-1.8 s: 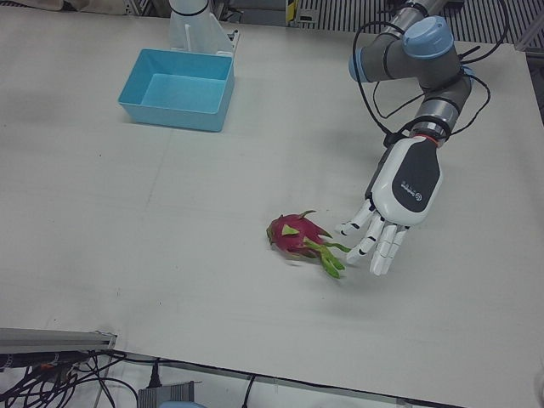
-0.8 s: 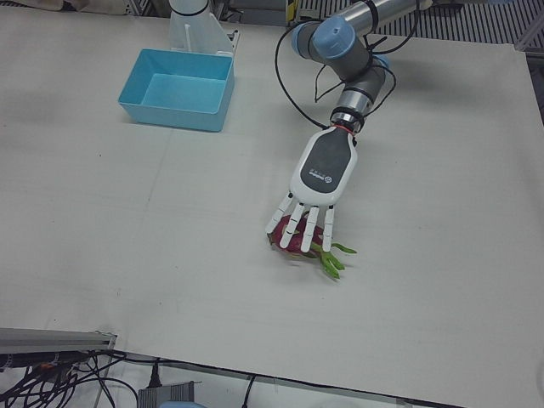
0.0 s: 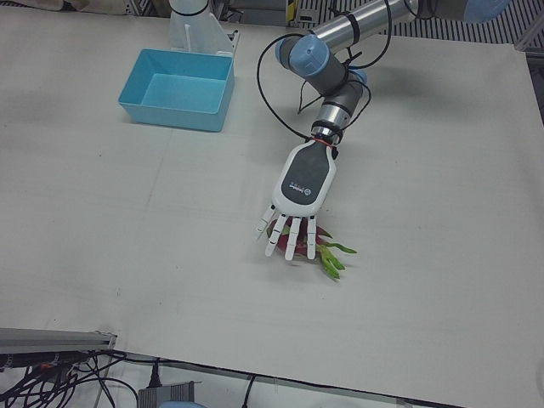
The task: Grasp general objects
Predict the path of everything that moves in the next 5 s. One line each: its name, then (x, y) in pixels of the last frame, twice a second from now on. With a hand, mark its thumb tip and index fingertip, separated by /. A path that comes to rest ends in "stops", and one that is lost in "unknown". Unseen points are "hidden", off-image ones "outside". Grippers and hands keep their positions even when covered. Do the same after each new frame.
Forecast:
pink dragon fruit with green leaves: (303, 240) (303, 240) (303, 240) (304, 240) (305, 241) (306, 243) (307, 243) (307, 241) (306, 238) (284, 218) (230, 175)
white five-fingered robot hand: (307, 212)/(311, 258) (308, 216)/(306, 264) (309, 219)/(300, 271) (310, 222)/(296, 277) (313, 224)/(297, 279) (317, 224)/(294, 278) (319, 224)/(297, 273) (321, 222)/(300, 264) (322, 218)/(299, 259) (304, 198)/(276, 238) (258, 155)/(218, 190)

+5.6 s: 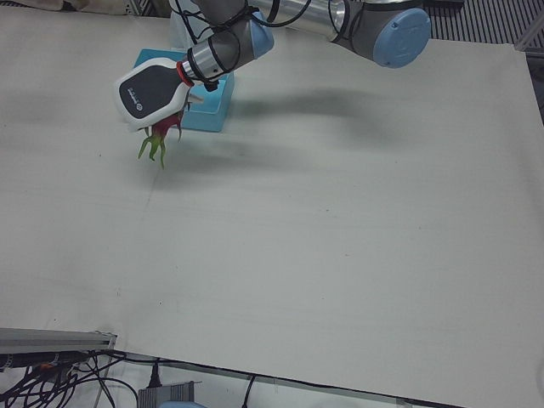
pink dragon fruit with green leaves: (162, 121) (163, 91) (163, 62) (163, 32) (172, 44) (181, 61) (191, 79) stops
white five-fingered robot hand: (201, 101)/(146, 131) (195, 83)/(143, 100) (189, 64)/(140, 70) (183, 46)/(136, 39) (179, 52)/(133, 39) (176, 60)/(129, 42) (173, 68)/(126, 45) (191, 119)/(145, 110) (220, 180)/(176, 189) (294, 217)/(252, 251) (354, 247)/(313, 301)

